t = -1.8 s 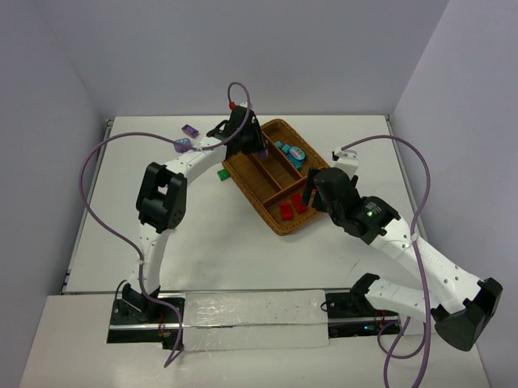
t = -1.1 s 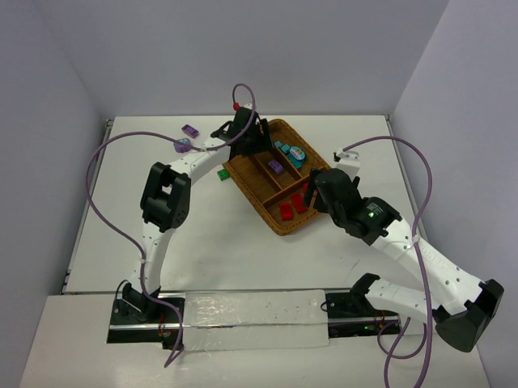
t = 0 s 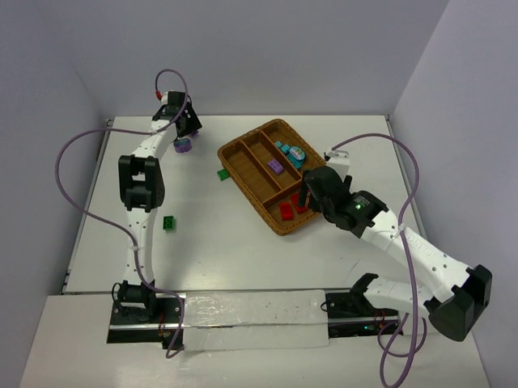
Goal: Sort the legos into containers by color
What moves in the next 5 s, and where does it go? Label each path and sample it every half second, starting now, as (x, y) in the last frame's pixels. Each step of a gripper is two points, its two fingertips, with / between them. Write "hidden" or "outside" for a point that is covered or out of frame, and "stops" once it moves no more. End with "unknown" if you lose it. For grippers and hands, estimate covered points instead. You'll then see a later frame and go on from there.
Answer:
flat purple lego brick: (190, 130) hidden hidden hidden hidden hidden (262, 151) stops
rounded purple lego piece: (183, 145) (184, 147) (184, 148) (184, 149) (184, 150) hidden (184, 150) (184, 150) (184, 150) (185, 152) (213, 137)
robot's left gripper: (178, 137)/(196, 128) (184, 136)/(200, 127) (186, 133)/(197, 127) (188, 138)/(194, 135) (197, 122)/(205, 119) (251, 133)/(258, 131) (253, 147)/(272, 143) (209, 134)/(231, 125) (178, 158)/(197, 144) (176, 160)/(192, 147) (180, 155)/(189, 149)

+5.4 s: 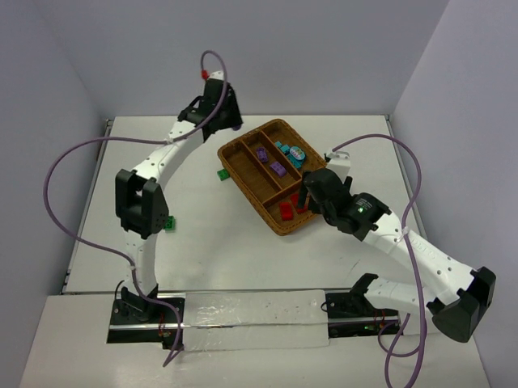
rounded purple lego piece: (235, 124) (248, 139) (261, 154) (268, 162) stops
small green lego brick: (223, 174) (223, 174) (223, 174) (223, 174) (223, 174) hidden hidden (222, 175) (214, 175) stops
robot's left gripper: (228, 122)/(240, 119) (270, 144)/(281, 143) (265, 153)/(284, 151) (219, 152)/(236, 148) (206, 182)/(223, 174) (211, 185)/(225, 178) (209, 183)/(224, 175) (207, 181)/(221, 174) (197, 181)/(211, 174) (192, 172)/(210, 166) (197, 172)/(219, 171)

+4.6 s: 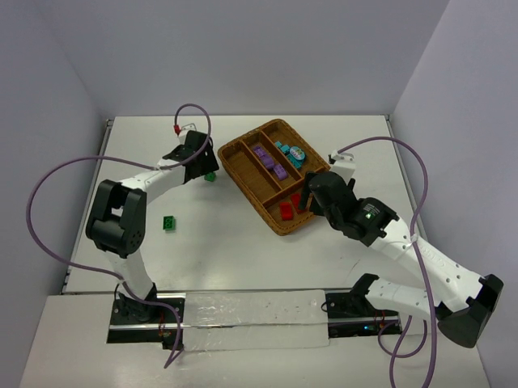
small green lego brick: (210, 176) (210, 176) hidden hidden hidden (254, 173) stops
robot's left gripper: (192, 172)/(212, 166) (198, 173)/(219, 172) (205, 176)/(212, 176) (207, 153)/(216, 153) (236, 158)/(245, 158) (221, 164)/(242, 162) (166, 210)/(190, 199) (156, 228)/(179, 215) (169, 221)/(177, 216) (232, 165)/(240, 162) (234, 174)/(254, 168)

